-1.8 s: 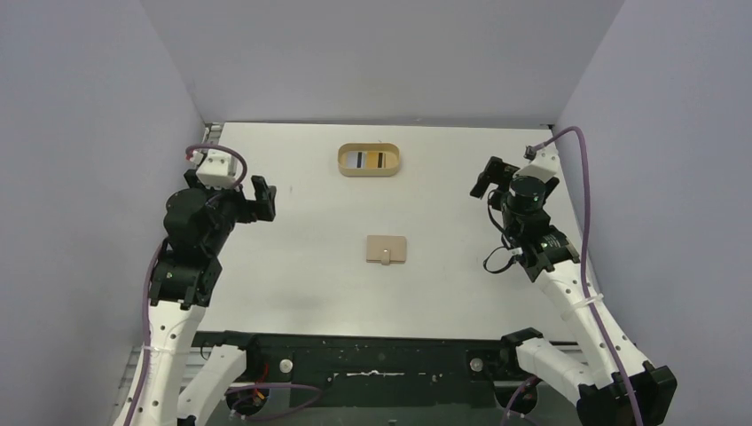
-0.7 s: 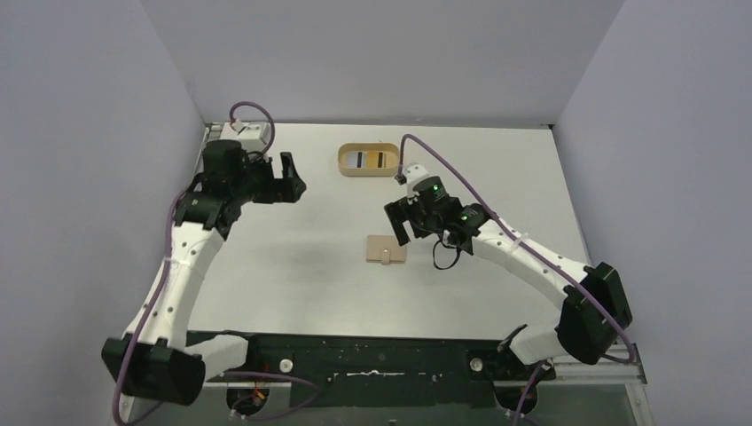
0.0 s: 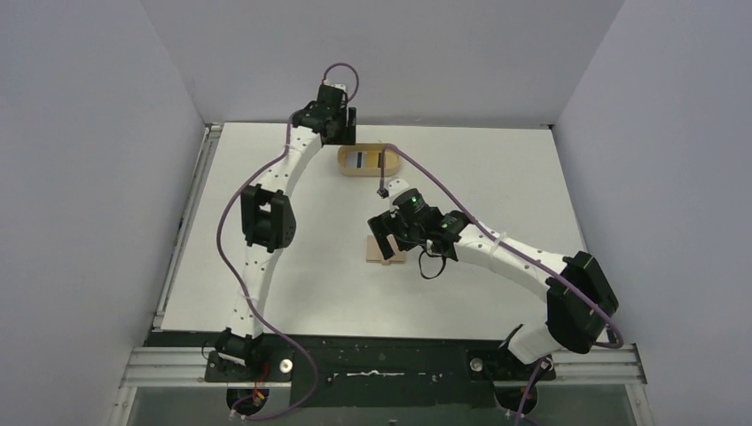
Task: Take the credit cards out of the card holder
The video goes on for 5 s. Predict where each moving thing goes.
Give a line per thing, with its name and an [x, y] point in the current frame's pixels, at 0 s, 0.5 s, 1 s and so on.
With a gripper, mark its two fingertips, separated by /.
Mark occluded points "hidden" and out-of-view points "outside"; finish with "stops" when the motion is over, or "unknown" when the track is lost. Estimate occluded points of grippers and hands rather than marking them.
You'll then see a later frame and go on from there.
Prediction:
tan oval tray: [369, 159] [368, 161] [368, 164] [368, 173] [375, 187] stops
beige card holder with blue sleeves: [387, 249] [387, 249] [387, 249] [387, 249] [387, 249] [387, 249] hidden [377, 260] [375, 267] [372, 271] [384, 259]
robot's left gripper: [330, 138]/[350, 138] [333, 152]/[341, 152] [338, 162]/[338, 162] [337, 169]/[337, 169] [345, 192]/[345, 192] [328, 203]/[356, 199] [282, 195]/[313, 185] [324, 269]/[351, 261] [335, 276]/[362, 266] [354, 276]/[377, 265] [343, 270]/[366, 256]
robot's right gripper: [380, 246]/[409, 231] [382, 254]/[409, 239] [382, 257]/[409, 242] [384, 259]/[411, 244] [388, 259]/[417, 248] [371, 253]/[392, 248] [385, 259]/[386, 259] [380, 267]/[380, 267] [380, 273]/[380, 273] [385, 276]/[385, 276] [387, 242]/[387, 242]

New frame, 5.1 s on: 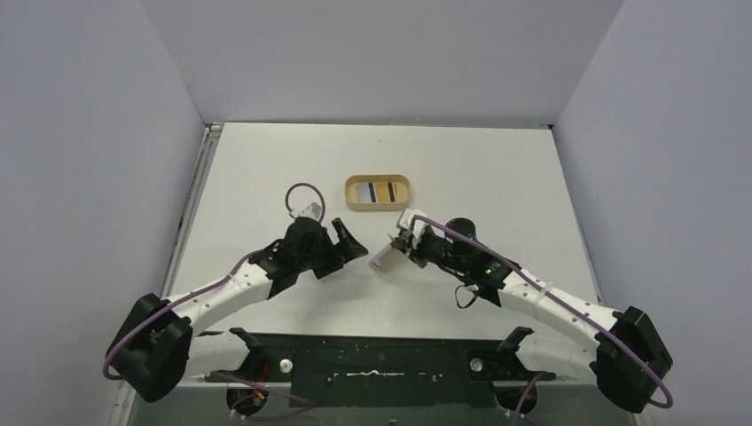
beige card holder with blue sleeves: [389, 254] [406, 273] [444, 290] [445, 294] [437, 292] [414, 287] [399, 284] [399, 284] hidden hidden [395, 277]
robot's left gripper: [344, 264]/[366, 251] [344, 271]/[369, 260] [353, 275]/[379, 267] [354, 273]/[381, 265] [354, 273]/[380, 264] [349, 275]/[376, 266] [323, 263]/[346, 248] [321, 269]/[344, 254] stops
robot's right gripper: [391, 242]/[391, 242] [413, 258]/[413, 258] [443, 257]/[464, 254] [437, 266]/[472, 268] [437, 293]/[471, 294] [412, 286]/[442, 282] [363, 252]/[377, 232] [375, 284]/[393, 268] [378, 285]/[396, 272] [381, 292]/[395, 281] [392, 285]/[392, 285]

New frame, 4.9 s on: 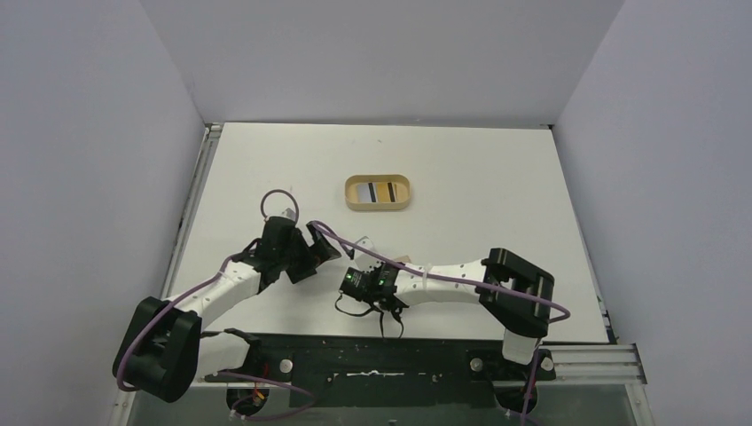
beige card holder with blue sleeves: [396, 277] [396, 277] [416, 259] [417, 268] [413, 268] [409, 268] [405, 268] [401, 268] [400, 268] [395, 271] [389, 266]
robot's left gripper: [317, 270]/[339, 254] [336, 265]/[357, 253] [358, 268]/[375, 256] [378, 265]/[391, 257] [385, 261]/[387, 260] [388, 261]/[388, 261] [382, 255]/[382, 255] [379, 258]/[379, 258] [378, 258]/[378, 258] [373, 255]/[373, 255] [369, 249]/[369, 249]
robot's right gripper: [391, 285]/[391, 285] [394, 259]/[394, 259] [431, 257]/[431, 257] [442, 276]/[442, 276] [439, 274]/[439, 274] [434, 268]/[443, 273] [388, 241]/[405, 240] [384, 251]/[395, 251] [380, 250]/[390, 250] [389, 258]/[399, 258] [413, 265]/[429, 264]

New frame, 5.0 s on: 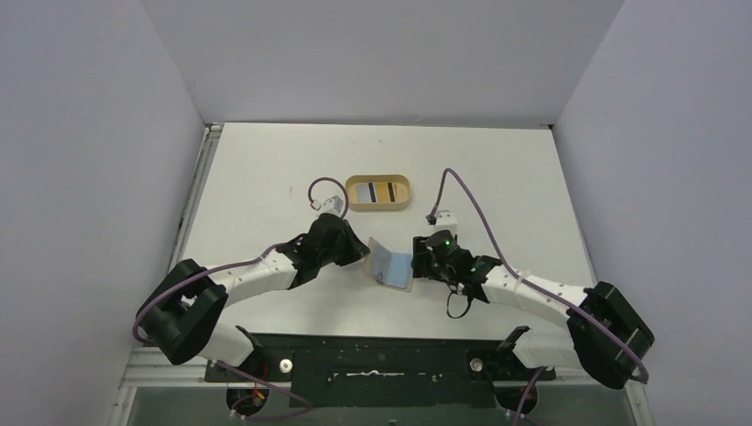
robot's left gripper: [369, 249]/[369, 249] [363, 263]/[363, 263] stops
robot's right gripper: [413, 264]/[430, 263] [381, 256]/[397, 254] [377, 267]/[389, 267] [373, 264]/[381, 268] [373, 267]/[384, 272] [371, 267]/[381, 271] [372, 269]/[379, 274] [370, 270]/[376, 275] [368, 264]/[376, 268] [361, 257]/[369, 261] [362, 256]/[371, 259]

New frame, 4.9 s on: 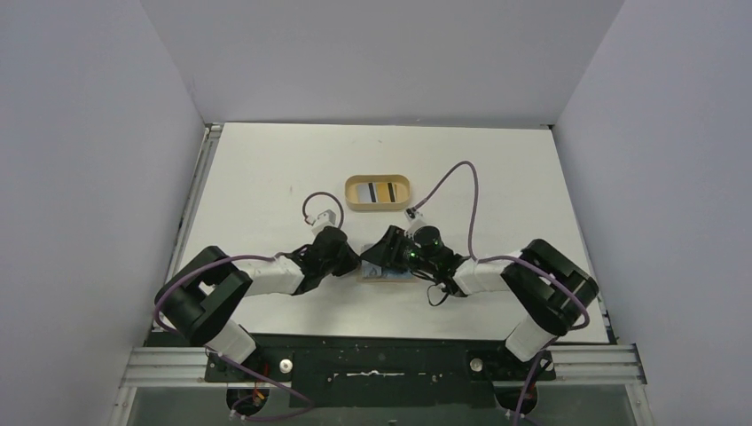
light grey credit card: [374, 262] [381, 267] [385, 270] [387, 270] [387, 269] [392, 271] [409, 269] [393, 202] [373, 168] [369, 180] [363, 188]
robot's right gripper: [361, 257]/[370, 260] [378, 265]/[382, 266] [395, 271]/[398, 272] [387, 267]/[396, 271] [389, 271]/[390, 271] [395, 273]/[395, 273] [412, 274]/[412, 274] [401, 191]/[401, 191] [376, 165]/[376, 165] [373, 178]/[373, 178] [361, 188]/[361, 188]

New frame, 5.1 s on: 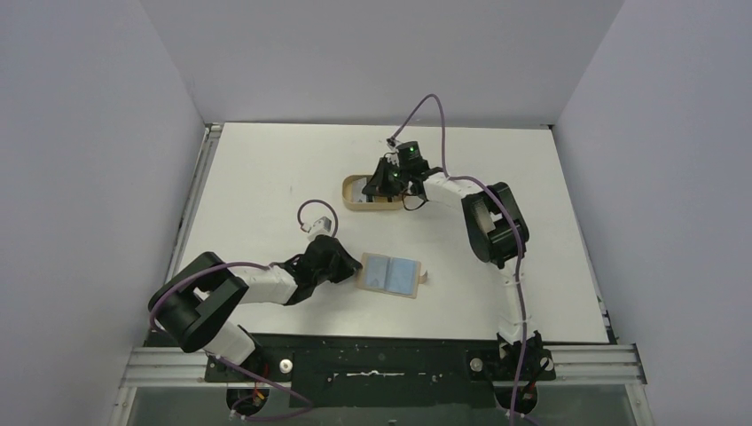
beige card holder with blue sleeves: [390, 274] [390, 274] [380, 279] stops
robot's right gripper: [363, 191]/[363, 191] [362, 192]/[369, 194] [372, 168]/[386, 169] [360, 259]/[376, 253] [357, 267]/[375, 258] [360, 279]/[377, 269] [366, 282]/[384, 273] [389, 283]/[409, 274] [399, 249]/[421, 243] [367, 272]/[386, 263] [358, 279]/[375, 272]

